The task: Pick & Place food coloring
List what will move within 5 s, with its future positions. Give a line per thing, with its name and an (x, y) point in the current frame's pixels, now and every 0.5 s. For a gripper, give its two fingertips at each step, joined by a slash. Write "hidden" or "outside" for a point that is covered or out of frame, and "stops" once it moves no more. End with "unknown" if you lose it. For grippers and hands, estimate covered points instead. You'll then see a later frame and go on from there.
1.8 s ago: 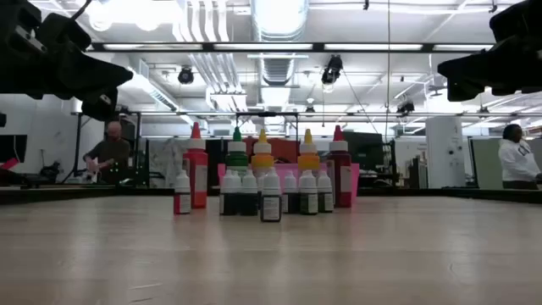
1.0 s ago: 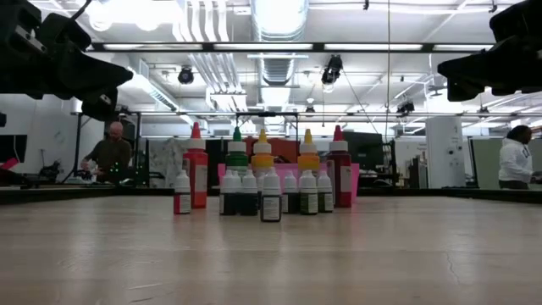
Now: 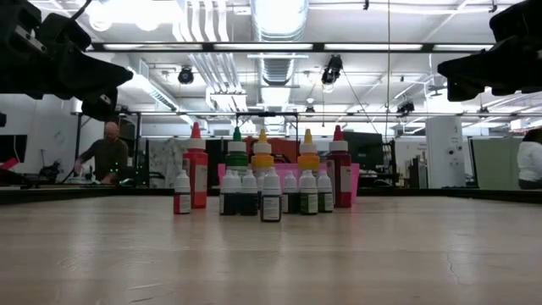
robot's right gripper: (439, 70)/(439, 70) (439, 70)/(438, 70) (439, 69)/(438, 69) (439, 69)/(438, 69) (439, 63)/(438, 64) (439, 34)/(438, 35) outside outside outside outside outside

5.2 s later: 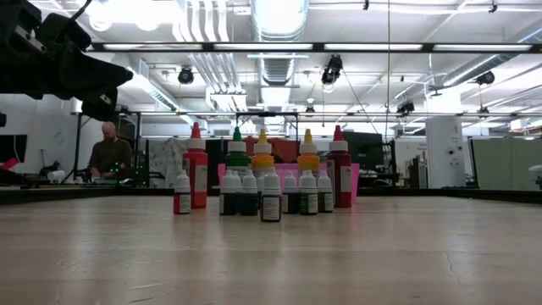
robot's right gripper: outside outside outside outside outside outside outside outside (371, 9)/(370, 9) (367, 43)/(367, 44) (358, 52)/(357, 54)

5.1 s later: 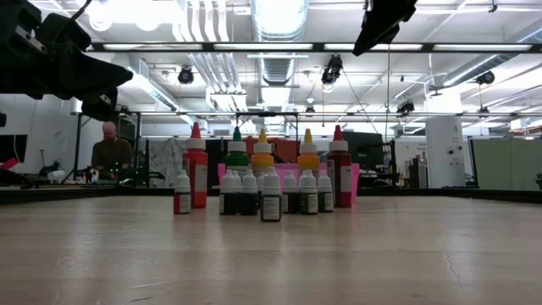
robot's right gripper: (357, 50)/(356, 54) (347, 56)/(344, 68) (332, 80)/(329, 90) (331, 103)/(328, 111) (330, 103)/(329, 112) (338, 104)/(336, 113) (341, 125)/(336, 132) (340, 143)/(335, 147) (340, 146)/(335, 149) (342, 150)/(338, 152) (341, 151)/(339, 153)

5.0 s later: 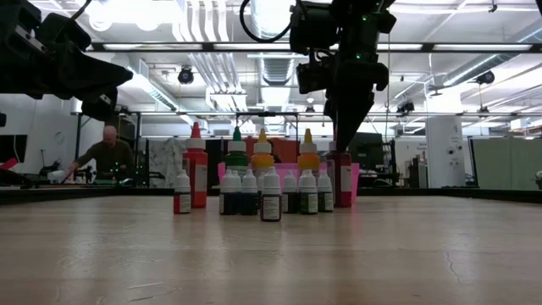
large dark red food coloring bottle: (339, 168) (346, 137) (335, 87) (320, 96) (304, 104) (306, 128) (304, 152) (304, 167) (304, 171) stops
robot's right gripper: (341, 151)/(339, 153) (355, 121)/(353, 124) (339, 70)/(339, 76) (313, 65)/(314, 71) (307, 90)/(308, 93) (308, 109)/(308, 111) (304, 130)/(305, 131) (302, 150)/(304, 150) (303, 153)/(304, 153) (304, 161)/(305, 161) (302, 161)/(304, 161)

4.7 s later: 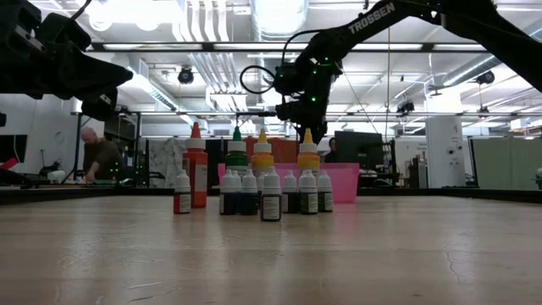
robot's right gripper: (304, 161)/(305, 161) (302, 160)/(304, 161) (308, 139)/(310, 140) (305, 108)/(305, 111) (302, 90)/(300, 95) (306, 73)/(302, 81) (314, 82)/(308, 90) (305, 95)/(301, 103) (306, 105)/(302, 112) (307, 108)/(304, 115) (312, 94)/(308, 102)

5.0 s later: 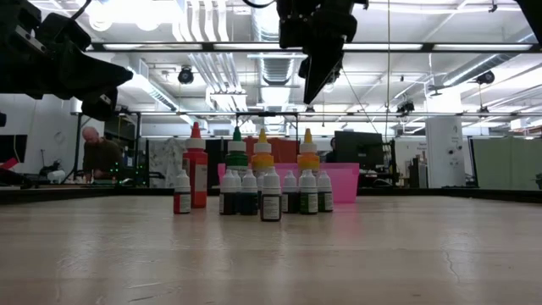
large yellow food coloring bottle: (308, 169) (308, 169) (308, 169) (308, 169) (308, 168) (308, 165) (310, 154) (311, 142) (319, 128) (327, 119) (327, 137)
robot's right gripper: (312, 94)/(308, 102) (311, 108)/(308, 115) (313, 123)/(308, 129) (312, 138)/(307, 143) (308, 146)/(303, 150) (308, 148)/(303, 151) (308, 149)/(305, 152) (310, 133)/(307, 136) (319, 84)/(317, 88) (326, 105)/(325, 107) (326, 123)/(326, 125)

